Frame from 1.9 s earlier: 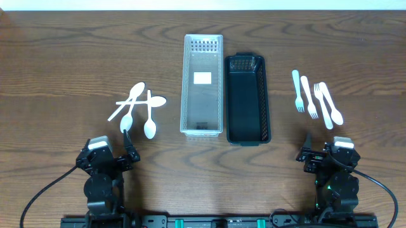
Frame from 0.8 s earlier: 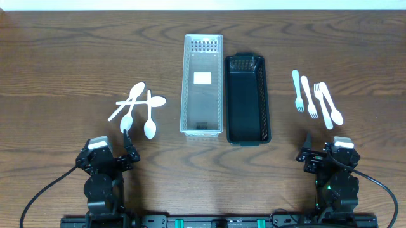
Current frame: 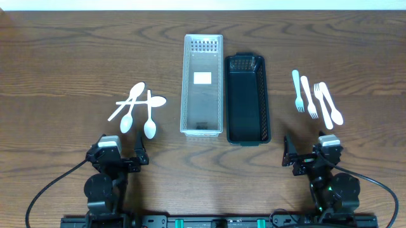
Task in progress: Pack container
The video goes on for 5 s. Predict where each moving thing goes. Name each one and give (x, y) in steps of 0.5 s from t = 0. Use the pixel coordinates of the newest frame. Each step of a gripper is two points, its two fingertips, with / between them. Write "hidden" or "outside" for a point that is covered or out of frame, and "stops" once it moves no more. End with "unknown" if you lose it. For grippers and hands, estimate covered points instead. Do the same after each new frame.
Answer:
light blue plastic fork: (298, 91) (298, 91) (298, 91) (298, 91) (298, 91) (298, 91) (298, 91) (299, 90) (290, 74) (250, 96) (240, 112)
robot's left gripper: (106, 135)/(139, 133) (99, 124)/(134, 122) (100, 105)/(134, 102) (104, 108)/(137, 104) stops
robot's right gripper: (286, 136)/(318, 132) (290, 133)/(324, 128) (294, 94)/(330, 93) (298, 86)/(330, 89) (292, 80)/(318, 81) (290, 89)/(305, 90) (292, 93)/(301, 94) (298, 95)/(300, 95) (289, 64)/(291, 64) (248, 101)/(250, 101) (248, 87)/(274, 86)

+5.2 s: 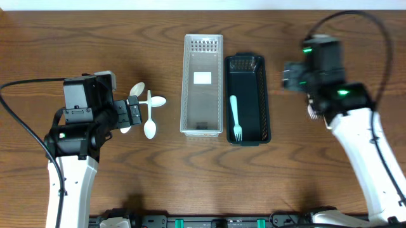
white plastic fork: (309, 98) (309, 98) (309, 98) (306, 98) (300, 79) (259, 87) (244, 107) stops
robot's right gripper: (292, 69)/(319, 70) (306, 89)/(326, 91) (298, 97)/(313, 98) (306, 100)/(308, 100) (299, 81)/(301, 81) (251, 94)/(253, 94) (247, 90)/(267, 87) (319, 80)/(349, 84) (307, 100)/(330, 102) (309, 103)/(321, 104) (315, 107)/(317, 108)

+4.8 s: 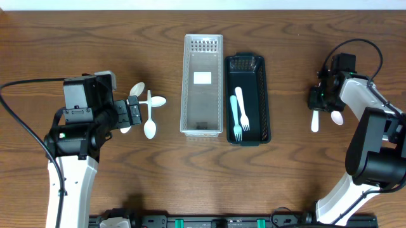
white plastic fork: (317, 108) (319, 94) (266, 84) (246, 101) (246, 101) (246, 101) (246, 101) (246, 101) (246, 101) (245, 101) (243, 100)
white wide-handled plastic spoon: (331, 104) (331, 104) hidden (331, 104) (331, 104) (331, 104) (329, 104) (337, 107) (338, 99) (296, 98) (254, 97)
robot's right gripper: (315, 105)/(317, 105) (317, 89)/(319, 89) (264, 81)/(266, 80) (240, 91)/(260, 90) (329, 68)/(355, 74) (327, 98)/(347, 104) (328, 108)/(336, 110) (335, 110)/(338, 111) (335, 106)/(335, 106) (277, 79)/(277, 79) (237, 98)/(254, 97)

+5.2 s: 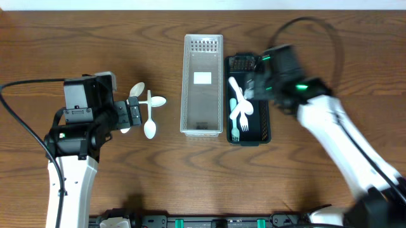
white plastic spoon: (150, 115) (150, 115) (150, 115) (150, 115) (150, 115) (151, 113) (161, 94) (170, 75) (204, 106) stops
robot's left gripper: (104, 109)/(137, 105) (110, 114)/(142, 108) (119, 108)/(148, 103) (135, 108)/(160, 111) (137, 117)/(159, 118) (148, 117)/(155, 117) (149, 122)/(150, 122) (170, 75)/(171, 75) (196, 97)/(203, 99) (133, 79)/(159, 81) (115, 96)/(133, 99)
robot's right gripper: (247, 84)/(275, 84) (332, 81)/(364, 98) (323, 98)/(353, 114) (321, 102)/(350, 117) (320, 105)/(350, 120) (320, 107)/(349, 122) stops

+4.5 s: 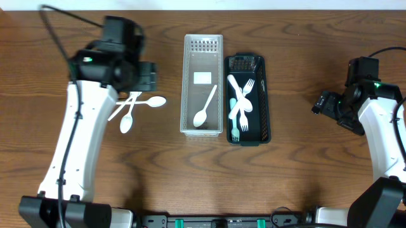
white plastic spoon: (130, 111) (130, 111) (130, 111) (130, 112) (132, 116) (134, 120) (168, 70) (204, 101) (210, 109) stops
robot's left gripper: (128, 79)/(153, 80) (116, 96)/(133, 100) (120, 108)/(135, 112) (126, 106)/(140, 108) (132, 113)/(138, 113) (134, 119)/(135, 119) (172, 71)/(172, 71) (204, 96)/(206, 97) (132, 71)/(159, 75) (102, 83)/(123, 88) (114, 95)/(130, 100)

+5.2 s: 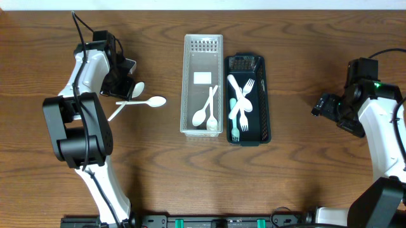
white plastic spoon: (128, 101) (128, 101) (128, 101) (132, 97) (143, 70) (172, 84) (200, 98) stops
robot's left gripper: (115, 94)/(130, 99) (121, 92)/(135, 98) (127, 93)/(138, 98) (132, 103)/(132, 103) (146, 64)/(147, 65) (197, 77)/(201, 78) (177, 78)/(202, 86) (122, 82)/(146, 96) (134, 98)/(149, 112) (140, 104)/(150, 113) (144, 108)/(144, 109)

